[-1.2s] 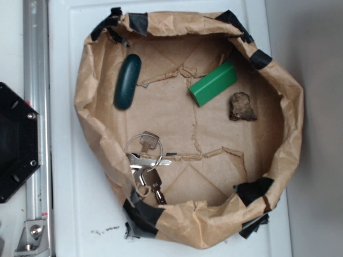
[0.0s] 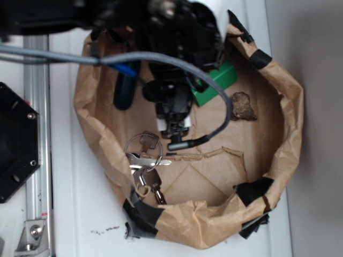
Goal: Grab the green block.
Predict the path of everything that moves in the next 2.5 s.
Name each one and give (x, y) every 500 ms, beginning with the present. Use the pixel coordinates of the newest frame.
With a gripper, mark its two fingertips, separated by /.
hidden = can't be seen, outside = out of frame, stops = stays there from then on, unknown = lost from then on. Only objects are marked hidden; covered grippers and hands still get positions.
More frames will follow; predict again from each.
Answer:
green block: (213, 84) (213, 84) (213, 84) (200, 88) (179, 95) (162, 101)
robot's right gripper: (170, 65)/(180, 120) (188, 74)/(206, 118) (205, 65)/(220, 106) (213, 64)/(222, 87) (191, 76)/(197, 104) (182, 97)/(183, 130)

